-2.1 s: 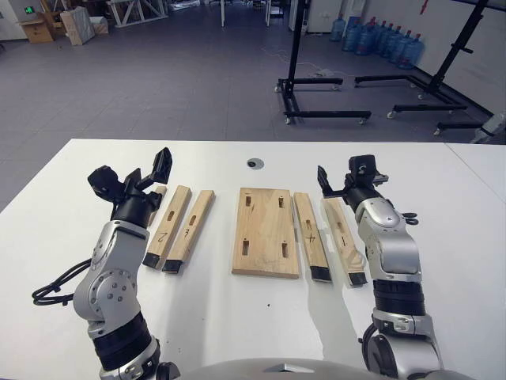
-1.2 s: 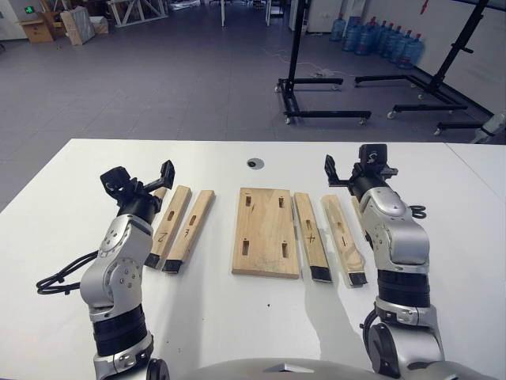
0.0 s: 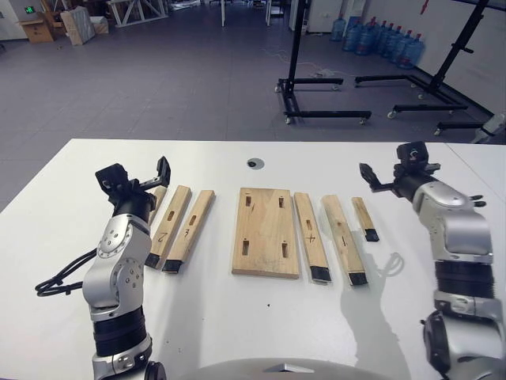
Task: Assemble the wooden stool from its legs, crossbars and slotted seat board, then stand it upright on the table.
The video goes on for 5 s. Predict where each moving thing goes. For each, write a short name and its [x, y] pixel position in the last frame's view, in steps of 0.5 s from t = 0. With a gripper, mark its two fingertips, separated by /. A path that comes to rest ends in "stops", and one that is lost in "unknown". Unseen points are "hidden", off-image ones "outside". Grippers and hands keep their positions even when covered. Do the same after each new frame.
short wooden crossbar: [364, 219] [364, 219] [364, 219] [358, 203] [328, 148] [238, 159] [227, 170] [226, 172] [218, 173] [193, 176] [149, 184]
left gripper: [164, 157]/[130, 171] [165, 158]/[131, 173] [161, 159]/[127, 173] [165, 151]/[133, 168] [204, 142]/[185, 157] [235, 138]/[222, 145] [238, 138]/[221, 152] [235, 147]/[223, 155] [223, 149]/[213, 155] [197, 153]/[188, 158] [154, 161]/[145, 165]
right gripper: [361, 164]/[399, 158] [353, 222]/[387, 215] [352, 222]/[376, 218] [353, 209]/[368, 205] [326, 158]/[340, 152] [240, 173]/[251, 162] [231, 186]/[241, 174] [229, 187]/[240, 176] [226, 193]/[237, 181] [230, 197]/[246, 182] [246, 197]/[272, 177]

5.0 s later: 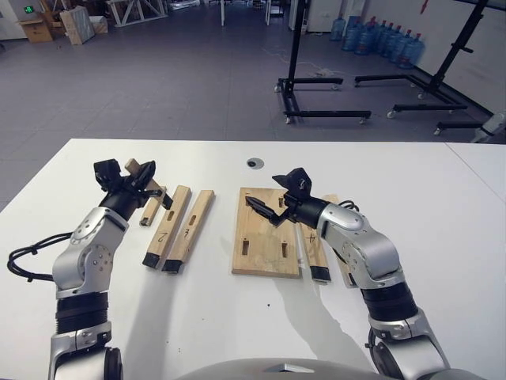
short wooden crossbar: [149, 184] [152, 197] [155, 196] [163, 196] [169, 201] [171, 202] stops
left gripper: [154, 161]/[145, 165] [157, 177]/[148, 180] [161, 177]/[151, 180] [168, 177]/[159, 179] [177, 181]/[168, 182] [181, 158]/[168, 157] [184, 133]/[167, 131] [187, 108]/[165, 104] [185, 107]/[164, 106] [162, 94]/[136, 93] [168, 191]/[141, 185]
right gripper: [246, 197]/[272, 177] [254, 191]/[281, 174] [251, 193]/[278, 177] [251, 193]/[278, 177] [248, 195]/[276, 178] [247, 194]/[275, 178] [247, 194]/[274, 177] [246, 193]/[274, 177] [248, 192]/[275, 176] [261, 190]/[290, 174] [275, 188]/[305, 174]

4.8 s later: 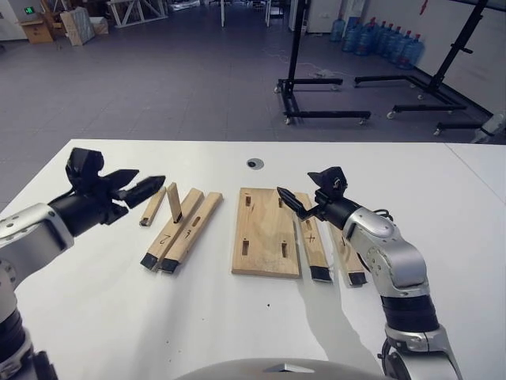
short wooden crossbar: [174, 203] [173, 203] [173, 202] [174, 202] [174, 202] [166, 180] [153, 144] [155, 112] [189, 106] [208, 115] [215, 120]
wooden leg marked 2: [172, 228] [172, 228] [173, 228] [173, 228] [173, 228] [174, 207] [174, 173] [192, 141] [236, 130] [252, 140] [260, 147]
left gripper: [165, 177]/[139, 171] [173, 212]/[143, 207] [175, 230]/[147, 225] [174, 235]/[150, 231] [173, 241]/[154, 237] [175, 223]/[157, 220] [177, 190]/[160, 188] [194, 163]/[178, 162] [231, 160]/[218, 161] [245, 170]/[231, 171] [252, 177]/[238, 178]
right gripper: [277, 188]/[308, 173] [272, 189]/[301, 175] [268, 191]/[297, 176] [264, 192]/[293, 177] [261, 193]/[289, 178] [261, 187]/[289, 174] [264, 178]/[291, 167] [278, 146]/[294, 144] [289, 91]/[278, 112] [272, 79]/[259, 108] [262, 80]/[252, 103]

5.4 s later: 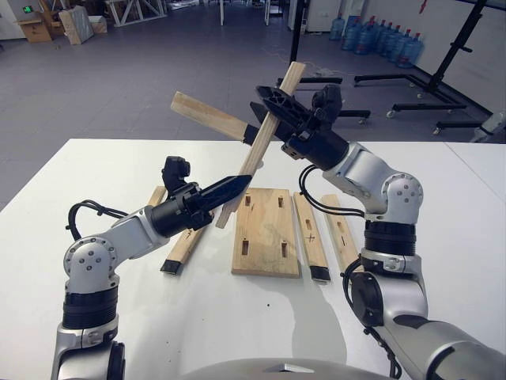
short wooden crossbar: [214, 119] [224, 128] [253, 139] [270, 152] [266, 162] [262, 163] [262, 166] [262, 168] [262, 170] stops
wooden leg marked 2: [260, 145] [266, 154] [288, 154] [304, 158] [305, 163] [300, 163] [299, 165] [299, 168] [299, 170] stops
left gripper: [252, 177]/[238, 177] [251, 179]/[235, 179] [229, 168]/[209, 172] [216, 165]/[193, 170] [218, 171]/[193, 175] [221, 173]/[196, 178] [223, 176]/[199, 180] [226, 178]/[201, 182] [228, 180]/[203, 183] [229, 182]/[204, 184] [231, 183]/[206, 185]
right gripper: [256, 87]/[251, 102] [261, 106]/[259, 115] [275, 125]/[280, 124] [286, 144]/[294, 134] [286, 159]/[289, 143] [278, 163]/[282, 145] [278, 165]/[282, 148] [278, 168]/[282, 151] [279, 170]/[282, 153] stops

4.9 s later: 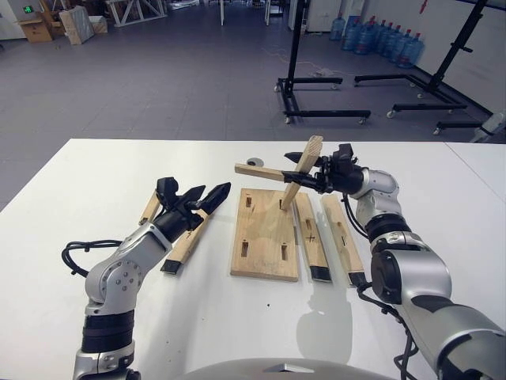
wooden leg marked 1: [344, 239] [344, 239] [344, 239] [344, 239] [344, 239] [344, 239] [344, 240] [345, 241] [339, 174] [333, 90] [300, 107]
slotted wooden seat board: [265, 235] [258, 240] [251, 245] stops
left gripper: [230, 183]/[206, 185] [232, 183]/[208, 185] [235, 183]/[210, 185] [235, 183]/[210, 185] [222, 176]/[196, 180] [191, 166]/[164, 175] [165, 166]/[136, 182] [139, 167]/[109, 189] [160, 143]/[137, 158] [194, 113]/[178, 119] [214, 106]/[204, 113]
right gripper: [281, 172]/[285, 155] [281, 173]/[283, 159] [280, 175]/[282, 163] [282, 196]/[286, 178] [300, 197]/[312, 178] [327, 190]/[351, 176] [330, 212]/[355, 203] [334, 235]/[360, 230] [332, 185]/[354, 177] [328, 116]/[345, 105] [298, 133]/[314, 121]

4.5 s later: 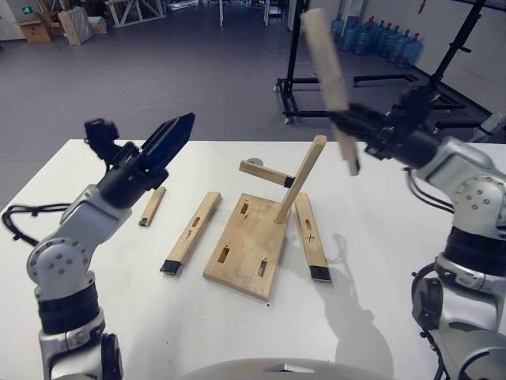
wooden leg marked 2: [301, 179] [301, 179] [301, 179] [301, 179] [301, 179] [301, 179] [301, 179] [302, 179] [303, 175] [304, 168] [304, 166]
wooden leg marked 1: [333, 90] [300, 107] [266, 124] [240, 141] [228, 148] [175, 126] [178, 133] [183, 137] [188, 142] [191, 149] [202, 152]
wooden leg marked 4: [311, 236] [311, 236] [311, 236] [311, 236] [311, 236] [311, 236] [311, 236] [311, 236] [314, 236] [320, 236] [321, 235]
slotted wooden seat board: [250, 246] [250, 246] [250, 246] [250, 246] [250, 246] [250, 246] [250, 246] [251, 247] [264, 245] [283, 243] [285, 243]
left gripper: [194, 113]/[178, 119] [214, 106]/[204, 113] [234, 98]/[230, 107] [249, 96]/[249, 106] [235, 108]/[228, 114] [187, 95]/[180, 101] [191, 103]/[183, 108] [195, 108]/[187, 112] [200, 113]/[192, 117] [204, 122]/[194, 125] [217, 128]/[206, 129]
right gripper: [328, 116]/[345, 105] [298, 133]/[314, 121] [269, 150]/[282, 138] [245, 164]/[255, 151] [256, 183]/[258, 162] [283, 252]/[280, 205] [244, 265]/[250, 224] [244, 274]/[245, 230] [270, 280]/[260, 237] [298, 261]/[285, 219] [288, 227]/[289, 185]

